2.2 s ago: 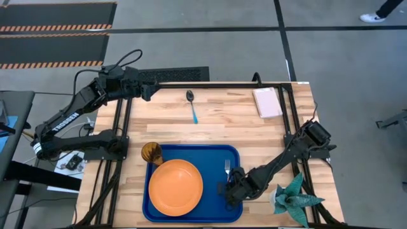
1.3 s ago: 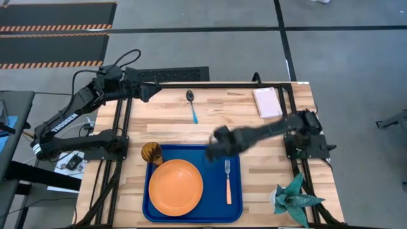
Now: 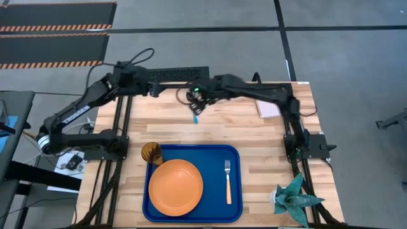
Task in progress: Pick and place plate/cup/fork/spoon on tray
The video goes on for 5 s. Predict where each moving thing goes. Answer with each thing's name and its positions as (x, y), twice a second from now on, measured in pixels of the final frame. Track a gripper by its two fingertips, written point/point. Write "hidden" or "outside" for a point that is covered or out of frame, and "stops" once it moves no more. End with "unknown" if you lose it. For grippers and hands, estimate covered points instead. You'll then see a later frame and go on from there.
spoon with blue handle: (193, 106) (193, 106) (193, 106) (193, 106) (193, 106) (193, 105) (194, 108) (194, 123) (197, 138) (208, 148) (213, 158)
robot's left gripper: (159, 85)/(166, 86) (179, 89)/(187, 90) (187, 105)/(196, 106) (189, 108)/(197, 108) (189, 112)/(190, 112) (192, 111)/(192, 111) (195, 111)/(195, 111) (190, 120)/(190, 120) (203, 145)/(203, 145) (211, 148)/(211, 148) (214, 158)/(214, 158)
robot's right gripper: (197, 104)/(204, 97) (234, 98)/(245, 93) (236, 114)/(247, 110) (235, 116)/(246, 112) (235, 120)/(246, 115) (238, 124)/(248, 118) (246, 119)/(256, 114) (253, 107)/(263, 103) (255, 115)/(263, 106) (260, 118)/(267, 108) (262, 122)/(268, 112)

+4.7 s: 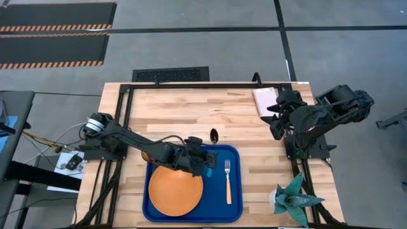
spoon with blue handle: (212, 152) (214, 161) (216, 165) (212, 170) (216, 175) (215, 179) stops
robot's left gripper: (213, 152)/(213, 152) (214, 162)/(215, 162) (216, 166)/(216, 166) (213, 171)/(213, 171) (216, 177)/(216, 177) (216, 181)/(216, 181) (216, 181)/(218, 181) (215, 177)/(219, 177) (198, 135)/(201, 138) (140, 96)/(140, 100) (123, 106)/(122, 109)
robot's right gripper: (261, 119)/(268, 109) (263, 123)/(269, 113) (263, 124)/(269, 114) (263, 124)/(269, 114) (263, 124)/(269, 114) (264, 124)/(269, 114) (264, 124)/(270, 113) (265, 122)/(269, 112) (292, 98)/(289, 85) (326, 70)/(323, 60) (312, 88)/(307, 81)

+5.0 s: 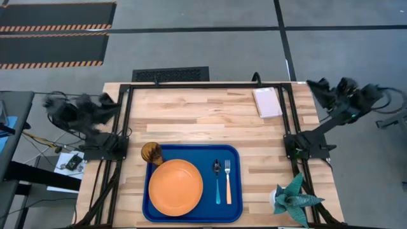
robot's left gripper: (123, 106)/(122, 109) (142, 125)/(141, 129) (152, 123)/(153, 125) (148, 117)/(150, 118) stops
robot's right gripper: (312, 88)/(307, 81) (274, 120)/(272, 113) (260, 124)/(260, 116) (258, 117)/(259, 111) (256, 119)/(257, 113) stops

